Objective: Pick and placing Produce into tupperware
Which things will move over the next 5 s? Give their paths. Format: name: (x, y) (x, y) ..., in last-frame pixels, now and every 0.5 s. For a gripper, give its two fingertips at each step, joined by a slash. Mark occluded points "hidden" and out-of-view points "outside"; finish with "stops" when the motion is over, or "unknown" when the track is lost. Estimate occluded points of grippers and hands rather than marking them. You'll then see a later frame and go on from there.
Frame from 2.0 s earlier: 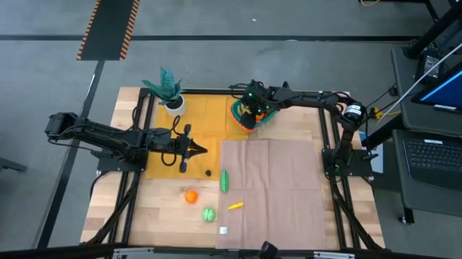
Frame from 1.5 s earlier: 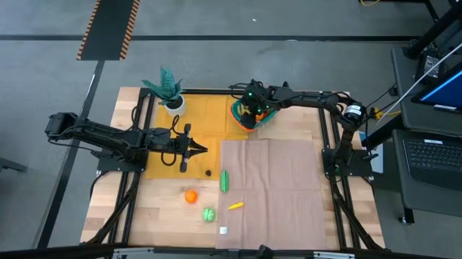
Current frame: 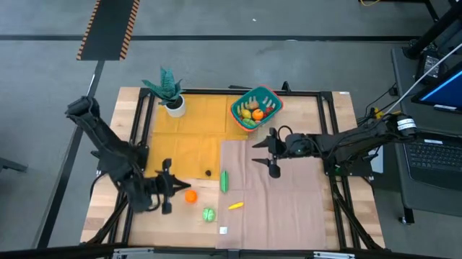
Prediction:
robot's left gripper: (191, 185)/(191, 185) (189, 202)/(189, 202) (192, 209)/(193, 210) (195, 202)/(197, 207) (194, 196)/(198, 212) (195, 197)/(200, 213) (191, 190)/(197, 205) stops

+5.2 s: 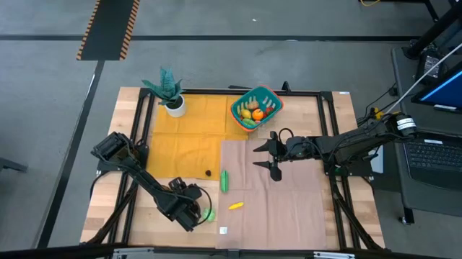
orange toy fruit: hidden hidden hidden hidden (202, 178) (210, 175) (218, 165) (225, 158) (232, 154) (234, 153) (236, 153)
robot's left gripper: (189, 189)/(196, 202) (190, 191)/(195, 200) (190, 189)/(195, 198) (195, 172)/(200, 183) (204, 173)/(207, 185) (216, 172)/(215, 185) (223, 161)/(221, 172) (229, 153)/(226, 164) (236, 151)/(233, 161) (242, 149)/(238, 159) (242, 149)/(238, 160)
robot's right gripper: (253, 163)/(254, 152) (253, 163)/(254, 152) (253, 163)/(254, 152) (254, 163)/(254, 152) (254, 164)/(254, 152) (254, 164)/(254, 152) (254, 163)/(253, 151) (252, 162)/(250, 149) (251, 162)/(249, 149) (248, 166)/(244, 153) (243, 164)/(241, 152)

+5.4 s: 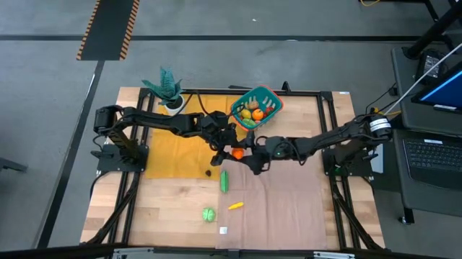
orange toy fruit: (238, 153) (237, 152) (237, 152) (237, 151) (238, 147) (244, 140) (257, 136) (266, 143) (268, 136) (271, 124) (270, 115)
robot's left gripper: (242, 149)/(238, 160) (241, 150)/(237, 160) (241, 150)/(237, 161) (241, 145)/(238, 158) (233, 142)/(229, 156) (221, 140)/(217, 155) (215, 139)/(212, 154) (213, 137)/(211, 152) (212, 133)/(212, 148) (211, 128)/(213, 143) (211, 128)/(213, 143)
robot's right gripper: (235, 160)/(232, 148) (234, 157)/(231, 147) (234, 156)/(232, 149) (234, 156)/(232, 149) (234, 151)/(233, 143) (239, 145)/(240, 136) (253, 139)/(255, 130) (261, 147)/(262, 139) (263, 139)/(265, 132) (266, 126)/(270, 119) (270, 115)/(276, 109)

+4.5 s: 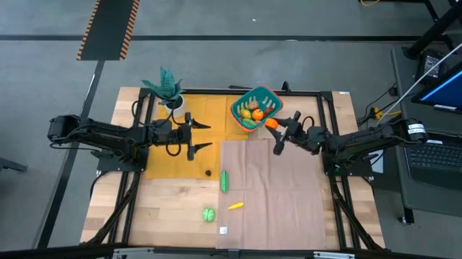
orange toy fruit: (271, 124) (270, 115) (268, 105) (267, 100) (266, 98) (265, 96) (261, 98) (257, 101) (255, 102) (257, 103) (261, 103)
robot's right gripper: (266, 126)/(270, 119) (270, 115)/(276, 109) (265, 106)/(271, 101) (258, 99)/(263, 94) (257, 100)/(262, 95) (260, 98)/(264, 94) (255, 101)/(260, 97) (253, 103)/(258, 99) (252, 105)/(256, 101) (250, 107)/(257, 99) (254, 107)/(262, 99)

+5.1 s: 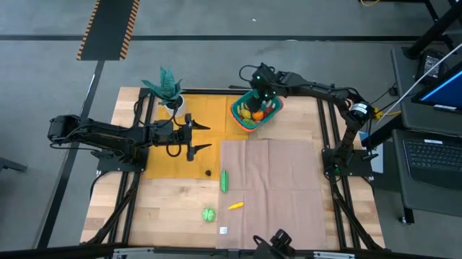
robot's left gripper: (211, 129)/(212, 144) (210, 130)/(211, 145) (210, 130)/(211, 145) (211, 138)/(210, 153) (208, 151)/(205, 166) (208, 156)/(204, 170) (208, 157)/(206, 171) (210, 168)/(207, 182) stops
robot's right gripper: (252, 103)/(260, 96) (249, 102)/(257, 94) (233, 110)/(238, 99) (234, 135)/(238, 122) (247, 153)/(248, 139) stops

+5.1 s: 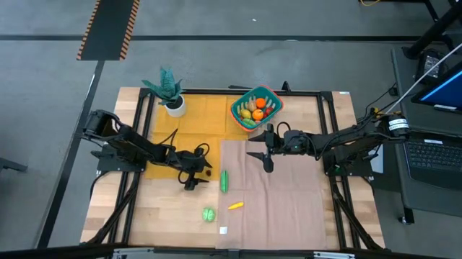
small dark berry: (208, 173) (208, 173) (208, 173) (208, 173) (208, 173) (208, 173) (208, 173) (208, 173) (209, 172) (210, 163) (210, 153)
robot's left gripper: (212, 168)/(209, 181) (212, 168)/(209, 181) (211, 168)/(208, 180) (212, 169)/(209, 180) (212, 169)/(210, 180) (211, 170)/(209, 178) (211, 171)/(210, 176) (211, 171)/(210, 176) (212, 171)/(211, 175) (213, 162)/(212, 167) (213, 148)/(213, 153)

